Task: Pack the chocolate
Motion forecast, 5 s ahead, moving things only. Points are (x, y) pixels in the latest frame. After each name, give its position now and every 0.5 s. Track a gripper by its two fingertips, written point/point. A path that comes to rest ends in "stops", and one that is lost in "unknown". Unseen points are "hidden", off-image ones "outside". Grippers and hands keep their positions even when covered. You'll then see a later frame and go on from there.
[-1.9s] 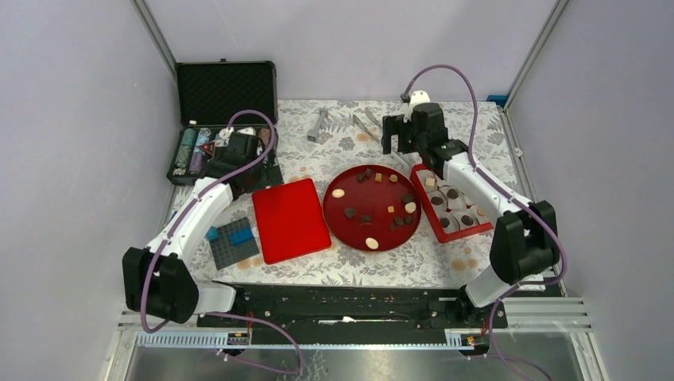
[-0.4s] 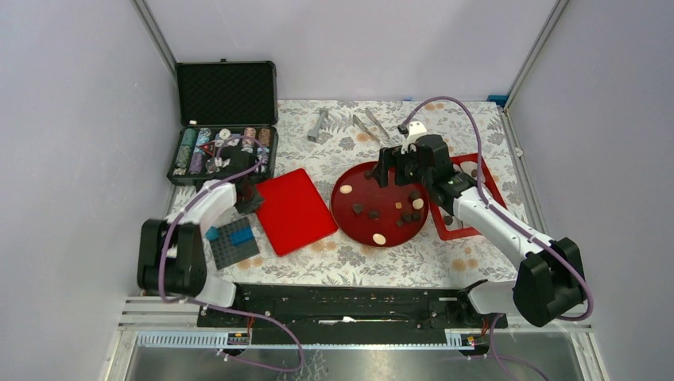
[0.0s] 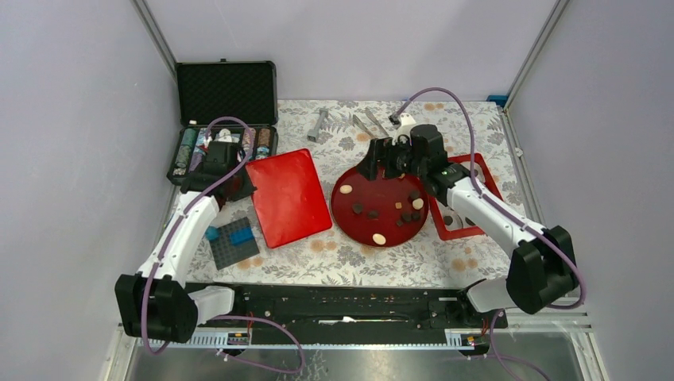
red square box lid: (289, 198) (304, 191) (317, 190) (331, 186) (345, 180) (367, 159) (376, 142) (370, 139) (366, 140) (369, 153) (359, 144)
robot's left gripper: (251, 191)/(251, 191) (265, 176)/(266, 176) (279, 174)/(279, 174) (273, 171)/(293, 166) (258, 151)/(285, 145) (272, 154)/(300, 150) (335, 169)/(363, 180) (363, 171)/(391, 187) (376, 162)/(379, 163) (372, 172)/(374, 173) (357, 181)/(359, 183)
robot's right gripper: (355, 169)/(377, 163) (336, 180)/(348, 175) (331, 178)/(334, 176) (333, 180)/(333, 180) (350, 170)/(351, 170) (381, 157)/(383, 157) (382, 127)/(383, 127) (380, 131)/(381, 131) (380, 131)/(381, 132) (375, 119)/(402, 134) (443, 101)/(471, 120)

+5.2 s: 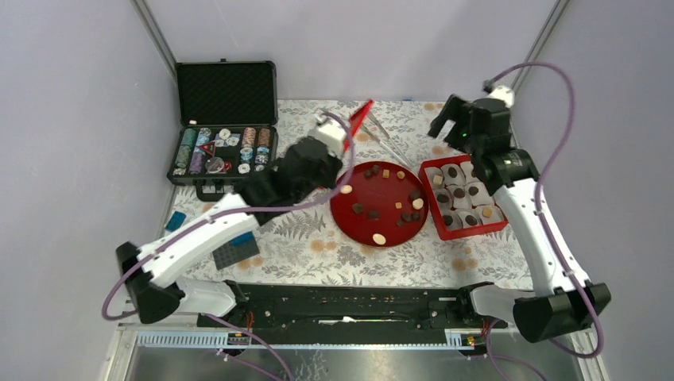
red square box lid: (351, 134) (317, 88) (318, 91) (315, 87) (311, 83) (312, 81) (322, 84) (331, 88) (333, 94) (336, 101) (354, 98)
round red plate with chocolates: (379, 204) (379, 204) (376, 204) (355, 206) (325, 208) stops
red chocolate box with paper cups: (464, 196) (464, 196) (464, 196) (464, 196) (464, 196) (464, 196) (464, 196) (463, 197) (452, 206) (430, 209) (424, 209)
robot's left gripper: (339, 162)/(341, 163) (311, 123)/(314, 124) (310, 117)/(312, 117) (308, 115)/(310, 115) (302, 115)/(304, 115) (290, 104)/(293, 104) (323, 111)/(325, 112) (323, 111)/(325, 111) (325, 115)/(327, 115) (327, 119)/(329, 120) (330, 121)/(332, 121)
robot's right gripper: (432, 124)/(462, 136) (368, 197)/(394, 197) (325, 214)/(349, 214) (289, 214)/(311, 212) (246, 209)/(268, 202) (342, 185)/(370, 178) (418, 184)/(443, 186) (426, 198)/(437, 198) (420, 200)/(420, 200) (396, 204)/(396, 204) (382, 183)/(408, 190)

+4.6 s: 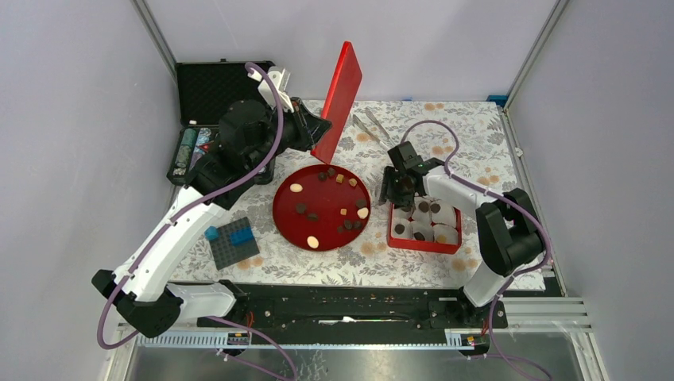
red square box lid: (337, 102) (359, 97) (380, 92) (398, 89) (397, 100) (396, 111) (405, 138) (423, 180) (424, 190) stops
robot's left gripper: (328, 121)/(330, 121) (336, 119)/(338, 119) (351, 92)/(351, 91) (350, 97)/(350, 96) (353, 104)/(352, 103) (355, 108)/(350, 103) (324, 109)/(333, 95) (330, 143)/(348, 134) (360, 177)/(380, 171) (373, 195)/(392, 190) (381, 201)/(399, 197)
robot's right gripper: (381, 203)/(394, 206) (406, 162)/(431, 172) (431, 133)/(441, 136) (437, 127)/(433, 122) (417, 122)/(409, 120) (414, 114)/(413, 114) (430, 133)/(430, 134) (432, 171)/(433, 173) (430, 182)/(431, 184) stops

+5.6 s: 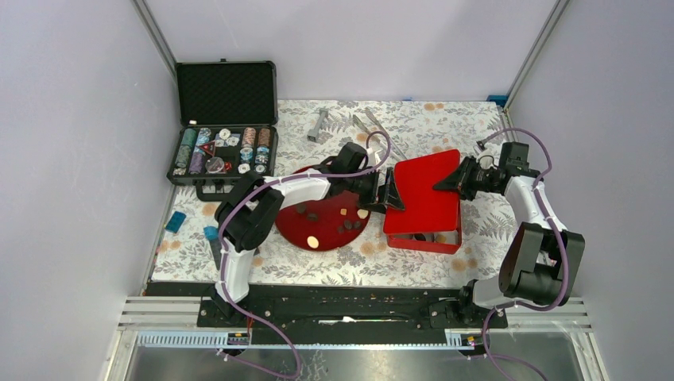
red square box lid: (423, 194) (424, 199) (425, 205) (426, 207) (427, 207) (425, 207) (427, 205) stops
robot's left gripper: (387, 211)/(405, 208) (388, 212)/(405, 209) (392, 213)/(409, 209) (394, 214)/(412, 209) (393, 212)/(412, 207) (391, 208)/(412, 204) (394, 201)/(415, 197) (394, 203)/(415, 199) (395, 198)/(415, 194) stops
robot's right gripper: (434, 187)/(435, 188) (435, 189)/(446, 200) (445, 191)/(462, 204) (452, 189)/(473, 204) (449, 198)/(471, 215) (439, 202)/(456, 221) (444, 201)/(463, 220) (423, 199)/(448, 211) (388, 233)/(413, 240) (384, 230)/(408, 239) (385, 224)/(408, 235)

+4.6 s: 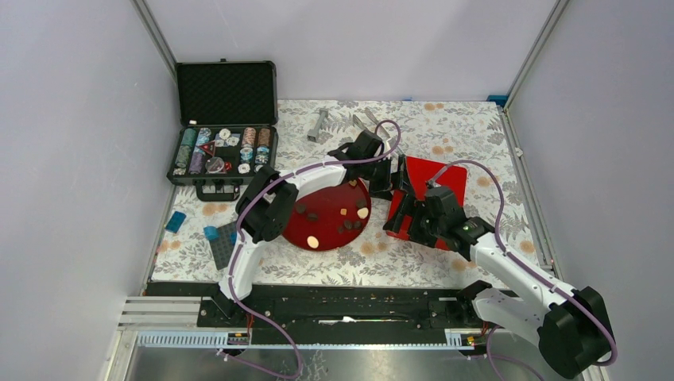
robot's left gripper: (394, 199)/(415, 194) (393, 198)/(414, 193) (395, 192)/(416, 188) (379, 177)/(400, 171) (331, 149)/(351, 140) (323, 166)/(344, 158) (323, 165)/(344, 157) (322, 166)/(344, 158) (319, 161)/(341, 153) stops
robot's right gripper: (385, 227)/(408, 237) (387, 225)/(410, 235) (391, 217)/(416, 227) (417, 171)/(443, 183) (405, 158)/(424, 165) (401, 158)/(421, 165) (431, 165)/(453, 175) (435, 141)/(459, 152) (409, 158)/(433, 164) (421, 135)/(448, 143) (428, 176)/(454, 184)

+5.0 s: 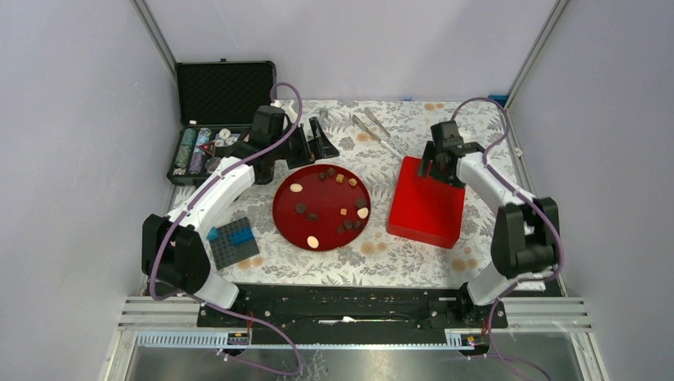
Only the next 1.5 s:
robot's right gripper: (426, 176)/(452, 184) (404, 208)/(431, 213) (411, 218)/(441, 225) (408, 220)/(437, 227)

